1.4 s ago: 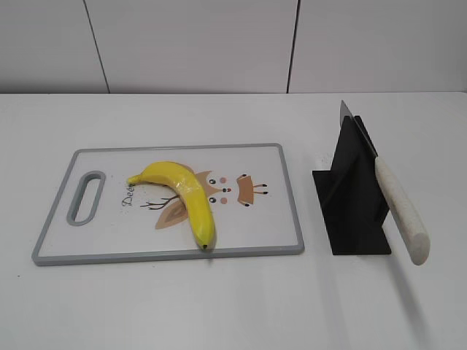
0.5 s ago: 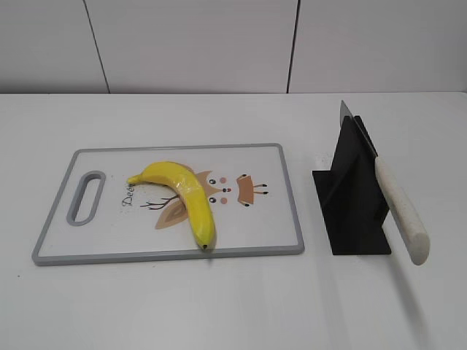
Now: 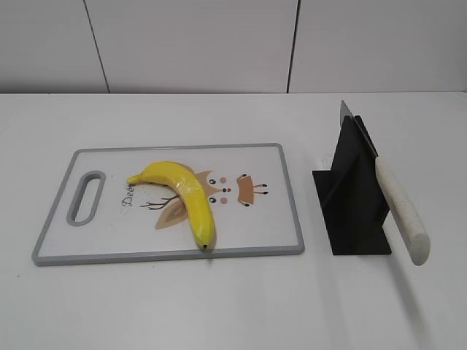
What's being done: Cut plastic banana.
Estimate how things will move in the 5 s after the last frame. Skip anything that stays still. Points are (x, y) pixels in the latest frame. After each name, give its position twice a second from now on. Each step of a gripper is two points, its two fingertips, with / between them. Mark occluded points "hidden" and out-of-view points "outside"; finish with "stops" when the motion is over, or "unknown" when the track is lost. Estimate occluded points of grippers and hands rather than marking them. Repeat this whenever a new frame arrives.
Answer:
white-handled kitchen knife: (382, 175) (382, 175) (382, 175) (382, 175) (383, 174) (383, 174) (384, 173) (398, 150) (395, 133) (326, 126) (253, 121)
robot's right gripper: outside outside outside (402, 183)/(460, 177) (379, 226)/(427, 220) (381, 236)/(411, 233) (387, 231)/(403, 230) (408, 193)/(426, 194) (436, 169)/(453, 168) (352, 85)/(361, 75) (327, 133)/(327, 123)

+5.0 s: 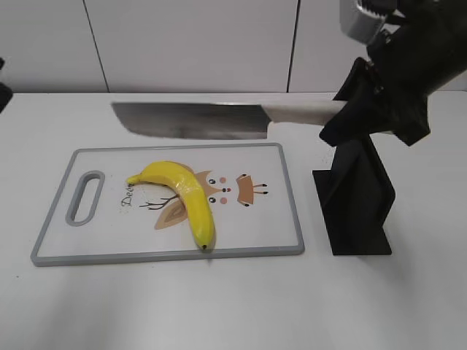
white-handled kitchen knife: (247, 120) (239, 118) (231, 116) (223, 113) (229, 153) (230, 160) (226, 134) (224, 116) (230, 117) (270, 90) (334, 90)
robot's left gripper: outside/(1, 113) (97, 77)/(90, 118) (126, 105)/(124, 114) (139, 120)/(139, 120) (159, 190)/(159, 191) (156, 191)/(156, 191) (145, 147)/(145, 147) (160, 118)/(163, 155) (108, 47)/(131, 78) outside/(23, 89) outside
robot's right gripper: (325, 139)/(324, 128) (289, 128)/(286, 118) (274, 120)/(271, 111) (276, 118)/(275, 109) (281, 187)/(279, 179) (283, 182)/(281, 174) (288, 135)/(285, 126) (287, 130)/(285, 122) (297, 133)/(296, 124) (315, 119)/(321, 114) (357, 110)/(368, 108)

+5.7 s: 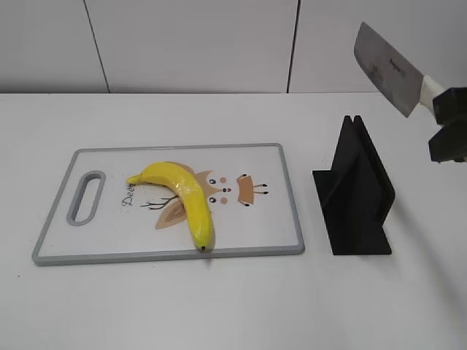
white-handled kitchen knife: (422, 91) (411, 109) (400, 126) (396, 133) (398, 131) (398, 133) (391, 145) (384, 158) (381, 162) (380, 164) (379, 166)
robot's right gripper: (439, 150)/(454, 151) (429, 158)/(444, 159) (408, 180)/(422, 181) (403, 186)/(417, 186) (411, 173)/(426, 174) (406, 183)/(420, 183) (394, 197)/(407, 197) (388, 211)/(401, 212) (369, 226)/(414, 229) (380, 135)/(427, 133) outside

